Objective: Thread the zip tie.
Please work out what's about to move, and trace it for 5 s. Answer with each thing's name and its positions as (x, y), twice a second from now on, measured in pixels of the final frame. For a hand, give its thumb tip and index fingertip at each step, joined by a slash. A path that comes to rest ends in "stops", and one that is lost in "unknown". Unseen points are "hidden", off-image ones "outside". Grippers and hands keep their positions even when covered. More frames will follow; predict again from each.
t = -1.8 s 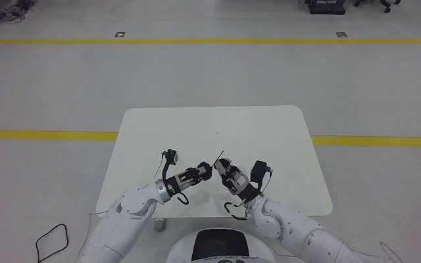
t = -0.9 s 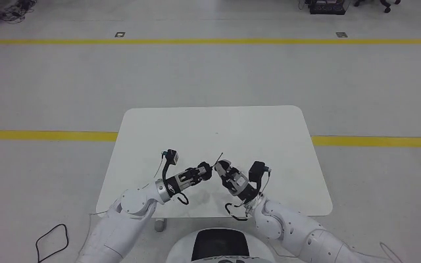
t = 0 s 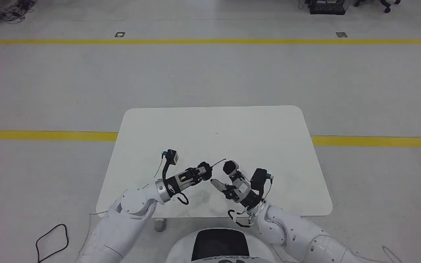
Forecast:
black zip tie: (216, 164) (207, 157) (200, 154) (197, 153) (197, 156) (201, 158) (206, 161) (206, 162) (205, 162) (206, 166) (208, 169)
hand on the left: (210, 169)/(211, 167) (202, 163)/(204, 161) (194, 160)/(198, 158) (189, 161)/(195, 157) (189, 161)/(195, 159) (193, 163)/(199, 161) (197, 166)/(204, 164) (198, 167)/(204, 165) (196, 168)/(204, 166) (199, 172)/(206, 170) (201, 176)/(209, 173)
hand on the right: (212, 180)/(226, 166) (214, 182)/(229, 167) (215, 187)/(230, 172) (215, 194)/(230, 181) (214, 199)/(227, 188) (214, 201)/(227, 191) (217, 195)/(227, 191) (221, 185)/(227, 191) (227, 179)/(228, 191) (234, 171)/(228, 187) (236, 167)/(225, 184)
robot's left gripper: (206, 170) (198, 163) (190, 159) (189, 160) (189, 162) (193, 164) (198, 166) (200, 168) (198, 170) (201, 175) (203, 175)
robot's right gripper: (222, 173) (227, 172) (225, 178) (226, 188) (224, 194) (224, 194) (224, 195) (226, 189) (233, 185) (233, 180) (234, 177)

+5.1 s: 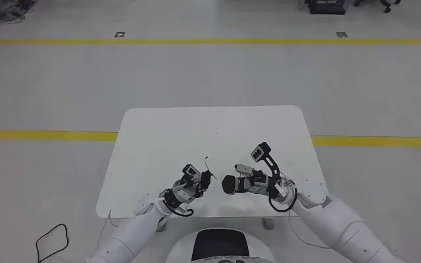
black zip tie: (209, 170) (210, 171) (211, 172) (211, 173) (211, 174) (211, 174) (212, 175) (213, 175) (214, 176) stops
hand on the right: (236, 166)/(224, 184) (233, 168)/(221, 185) (225, 173)/(219, 182) (222, 174)/(218, 181) (219, 175)/(217, 180) (220, 174)/(218, 179) (218, 176)/(217, 180) stops
robot's right gripper: (232, 176) (231, 178) (227, 179) stops

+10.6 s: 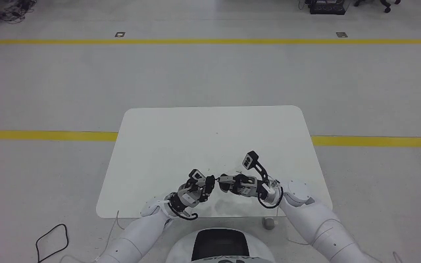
black zip tie: (217, 179) (217, 179) (217, 179) (217, 179) (218, 179) (218, 180) (220, 180) (220, 181) (221, 184) (224, 186) (226, 188)
hand on the right: (218, 179)/(220, 181) (218, 179)/(220, 181) (218, 179)/(220, 181) (218, 179)/(220, 181) (219, 180)/(220, 181) (222, 180)/(223, 182) (231, 176)/(230, 183) (241, 167)/(233, 185) (249, 165)/(238, 184) (253, 164)/(240, 183) (256, 163)/(242, 182)
robot's left gripper: (210, 183) (210, 183) (210, 183) (210, 183) (210, 183) (210, 183) (210, 183) (210, 182) (205, 187) stops
robot's right gripper: (224, 180) (223, 181) (223, 181) (223, 181) (224, 182) (225, 180) (235, 178) (238, 179) (251, 173) stops

